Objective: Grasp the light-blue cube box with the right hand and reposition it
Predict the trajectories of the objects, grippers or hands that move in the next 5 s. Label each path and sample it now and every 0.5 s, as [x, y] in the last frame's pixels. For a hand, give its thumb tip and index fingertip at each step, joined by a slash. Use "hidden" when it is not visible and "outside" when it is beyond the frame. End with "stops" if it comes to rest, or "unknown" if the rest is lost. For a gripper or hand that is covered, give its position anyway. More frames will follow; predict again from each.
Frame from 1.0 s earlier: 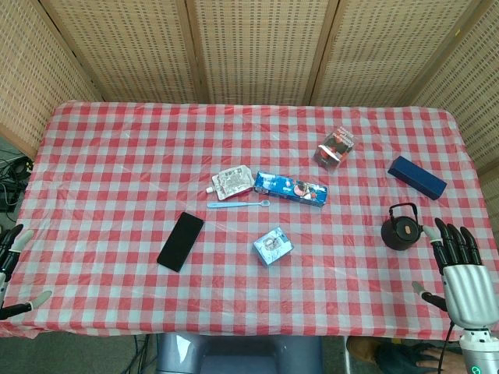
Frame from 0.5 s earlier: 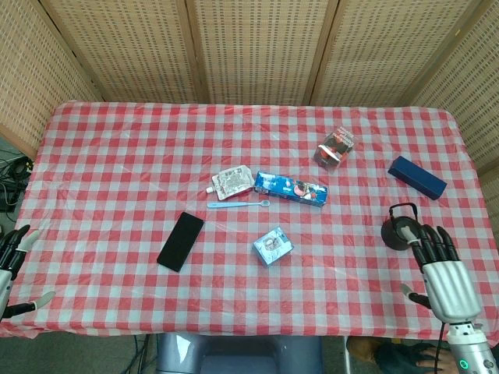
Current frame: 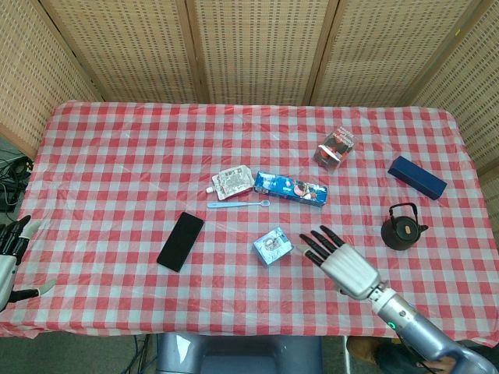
light-blue cube box: [273, 246] [273, 246] [274, 246] [272, 245] [265, 244] [267, 241] [277, 235] [284, 230] hidden [285, 228] [283, 228]
left robot hand: [56, 280]/[41, 221] [57, 274]/[43, 215] [57, 272]/[42, 214] [57, 272]/[42, 214] [57, 274]/[43, 215] [60, 275]/[48, 217] [63, 276]/[50, 219] [64, 278]/[53, 219] [62, 275]/[48, 217] stops
right robot hand: [334, 286]/[296, 246] [271, 284]/[225, 250] [263, 272]/[230, 249] [260, 267]/[238, 250] [258, 264]/[241, 242] [259, 256]/[257, 235] [271, 253]/[263, 228] [297, 259]/[275, 210] [292, 257]/[255, 221] [280, 256]/[249, 233] [279, 249]/[257, 233]

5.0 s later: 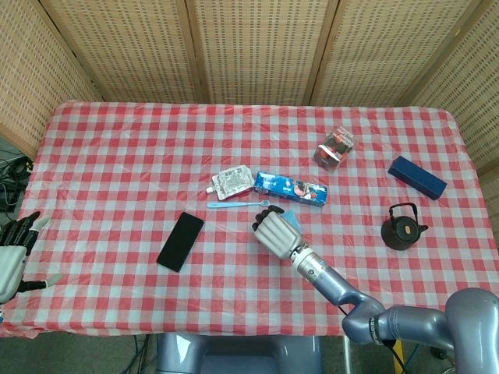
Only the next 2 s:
light-blue cube box: [283, 228] [263, 238] [260, 249] [271, 249] [274, 247]
left robot hand: [62, 275]/[50, 216] [65, 277]/[53, 219] [66, 278]/[53, 219] [63, 277]/[51, 218] [56, 278]/[39, 218]
right robot hand: [279, 249]/[257, 233] [271, 254]/[256, 228] [260, 262]/[255, 235] [272, 270]/[255, 221] [338, 262]/[325, 210]

